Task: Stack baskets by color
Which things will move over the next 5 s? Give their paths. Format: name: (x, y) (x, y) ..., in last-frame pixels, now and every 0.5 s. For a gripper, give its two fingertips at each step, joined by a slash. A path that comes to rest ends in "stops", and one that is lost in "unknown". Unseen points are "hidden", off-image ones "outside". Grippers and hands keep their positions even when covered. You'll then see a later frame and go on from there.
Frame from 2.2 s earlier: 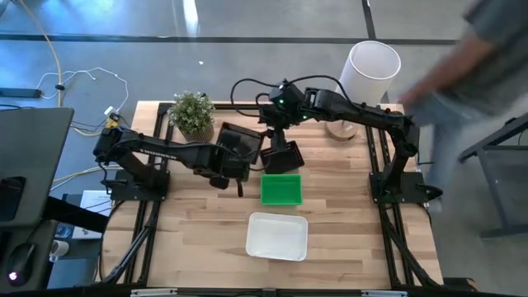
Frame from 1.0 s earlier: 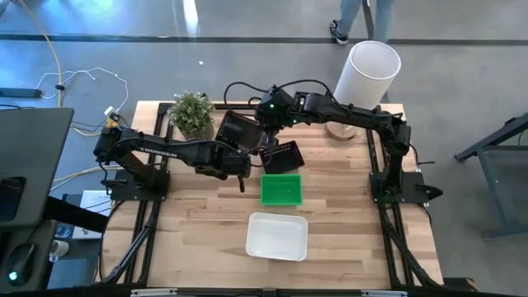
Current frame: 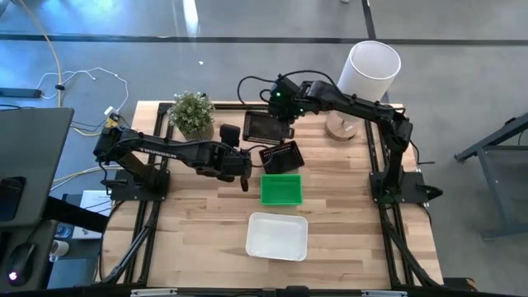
black perforated basket: (266, 128) (271, 136) (277, 145) (280, 151) (280, 153) (278, 153) (276, 152) (277, 153) (277, 153) (277, 150) (276, 144)
black perforated basket: (282, 158) (282, 158) (282, 158) (282, 158) (282, 158) (280, 157) (277, 154) (277, 154) (277, 154) (277, 151) (276, 146)
robot's left gripper: (237, 141)/(236, 149) (236, 149)/(236, 158) (238, 158)/(238, 167) stops
robot's right gripper: (278, 117)/(278, 117) (288, 126)/(288, 126) (288, 132)/(288, 132) (287, 140)/(287, 140) (285, 140)/(285, 140) (285, 141)/(285, 141) (286, 138)/(286, 135) (286, 139)/(286, 134) (279, 143)/(277, 138) (281, 143)/(281, 138) (284, 137)/(285, 135)

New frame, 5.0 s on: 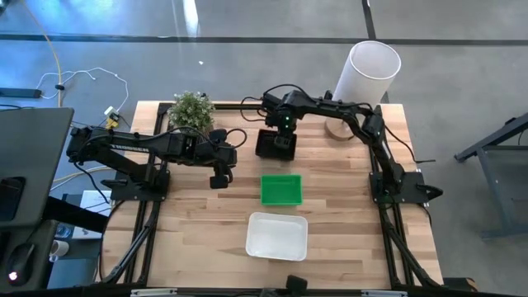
robot's left gripper: (235, 156)/(235, 165) (235, 156)/(235, 165) (235, 156)/(235, 165) (235, 156)/(235, 165) (235, 156)/(235, 165) (234, 154)/(234, 163) (223, 150)/(224, 158) (212, 150)/(214, 157) stops
robot's right gripper: (284, 137)/(285, 135) (283, 137)/(283, 135) (281, 140)/(281, 139) (282, 142)/(282, 140) (283, 142)/(283, 139) (288, 141)/(288, 134) (284, 149)/(283, 144) (286, 147)/(285, 141) (289, 140)/(289, 133) (307, 143)/(308, 135) (327, 146)/(329, 138)

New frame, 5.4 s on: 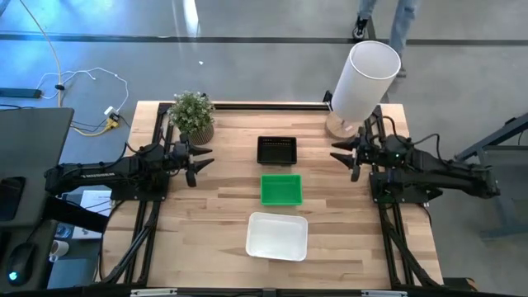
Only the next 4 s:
robot's right gripper: (330, 152)/(331, 145) (325, 159)/(327, 153) stops

